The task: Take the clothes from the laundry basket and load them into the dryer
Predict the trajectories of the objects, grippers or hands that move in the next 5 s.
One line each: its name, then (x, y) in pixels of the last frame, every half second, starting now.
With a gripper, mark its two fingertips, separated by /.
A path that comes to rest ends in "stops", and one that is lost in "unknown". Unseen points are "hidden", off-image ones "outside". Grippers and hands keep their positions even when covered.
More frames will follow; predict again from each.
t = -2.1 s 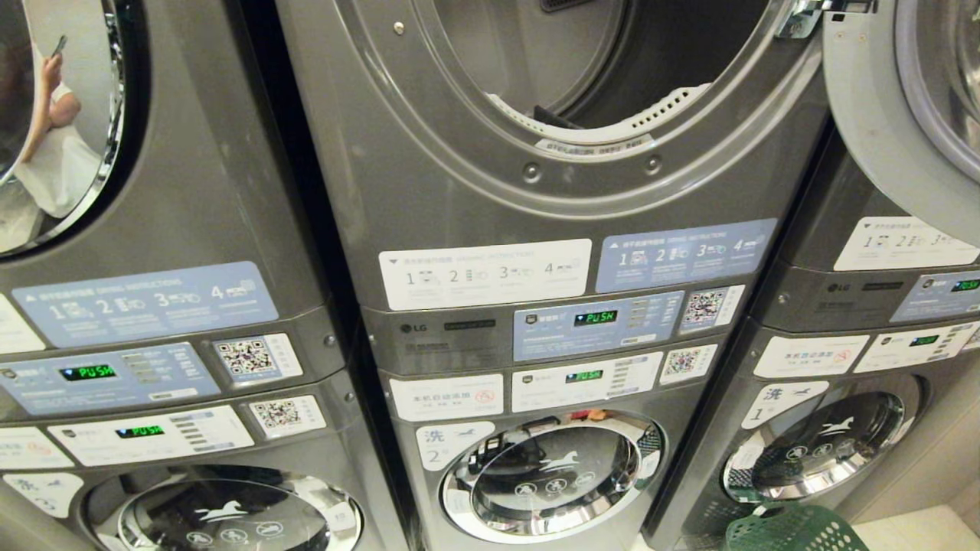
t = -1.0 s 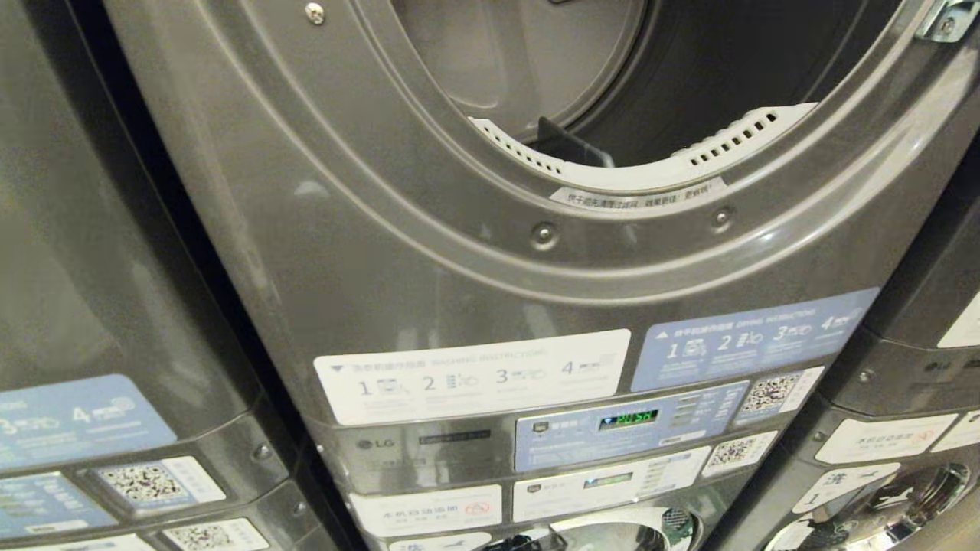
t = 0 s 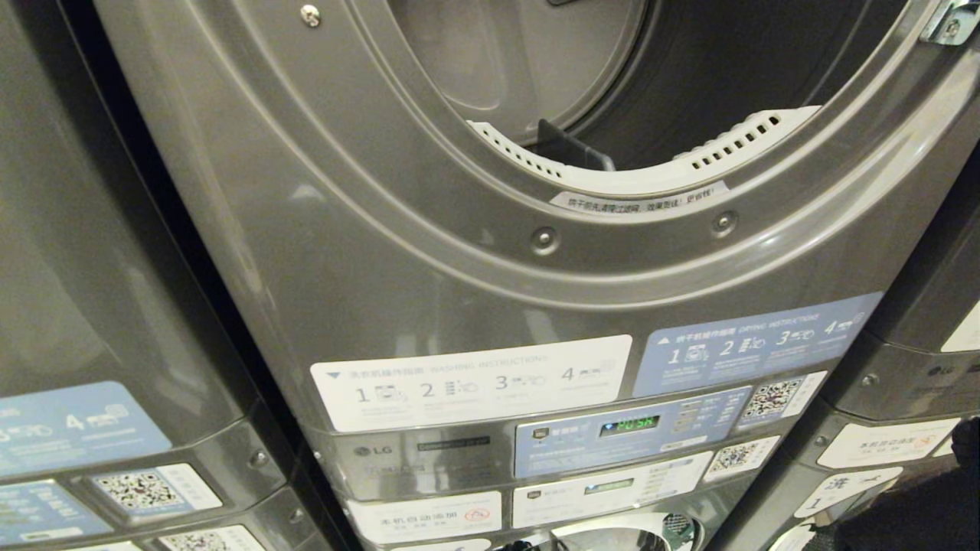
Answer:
black garment with drawstrings: (949, 514) (905, 322) (788, 212) (756, 122) (804, 100) (715, 151) (691, 164) (683, 168) (688, 175) (697, 184) (704, 191)

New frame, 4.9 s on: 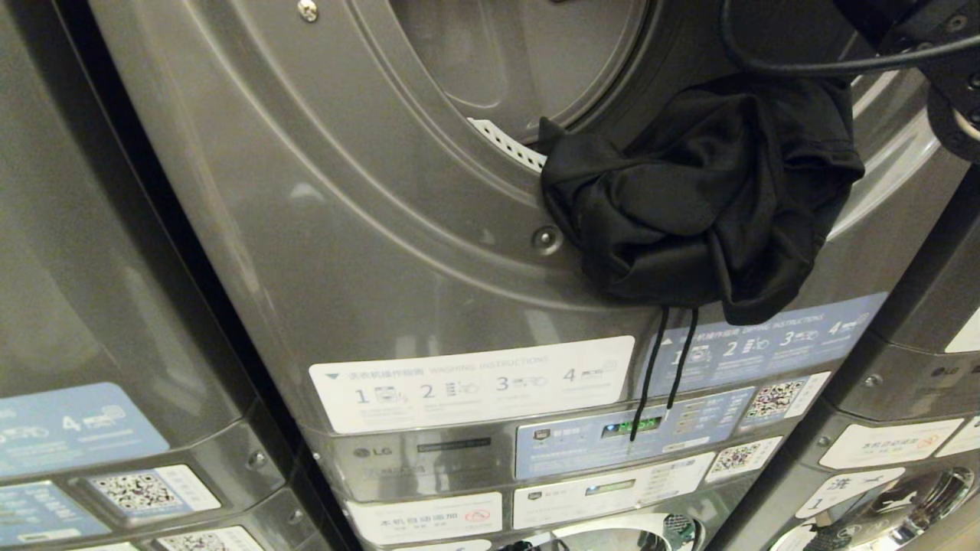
black garment with drawstrings: (704, 191) (704, 191) (704, 191) (704, 191) (704, 191) (704, 190) (701, 182) (699, 150) (698, 117) (694, 91) (670, 103)
robot's right gripper: outside outside (846, 120)/(952, 47) (833, 248)/(920, 188) (754, 217)/(853, 174) (721, 218)/(819, 180) (706, 214)/(786, 183) (746, 183)/(752, 180) (763, 44)/(770, 42) outside outside

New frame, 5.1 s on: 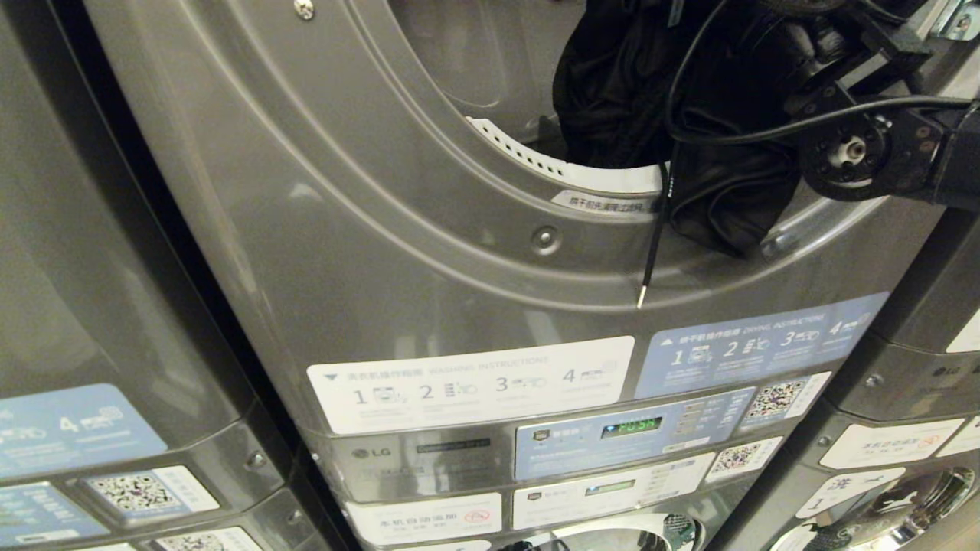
black garment with drawstrings: (666, 107) (657, 126) (655, 128) (658, 129) (662, 141) (664, 147) stops
robot's right gripper: outside outside outside outside (620, 34)/(708, 3) (619, 65)/(703, 38) (627, 39)/(717, 20) (634, 32)/(724, 12) (679, 37)/(772, 15) (720, 181)/(804, 136) (725, 190)/(823, 149)

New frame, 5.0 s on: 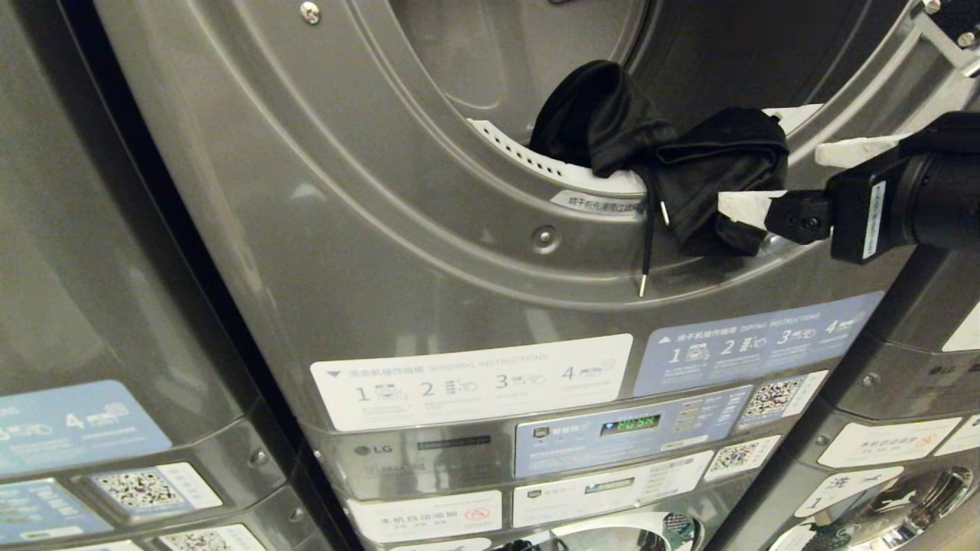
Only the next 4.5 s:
black garment with drawstrings: (668, 153) (664, 153) (660, 152) (656, 150) (645, 130) (633, 109) (622, 104) (612, 112) (611, 125) (609, 135)
robot's right gripper: (725, 190)/(823, 149) (684, 197)/(778, 160) (668, 201)/(759, 165) (704, 182)/(728, 173) (735, 170)/(740, 167) (709, 34)/(715, 32) outside (647, 36)/(651, 35) (625, 38)/(672, 24) (620, 40)/(692, 14)

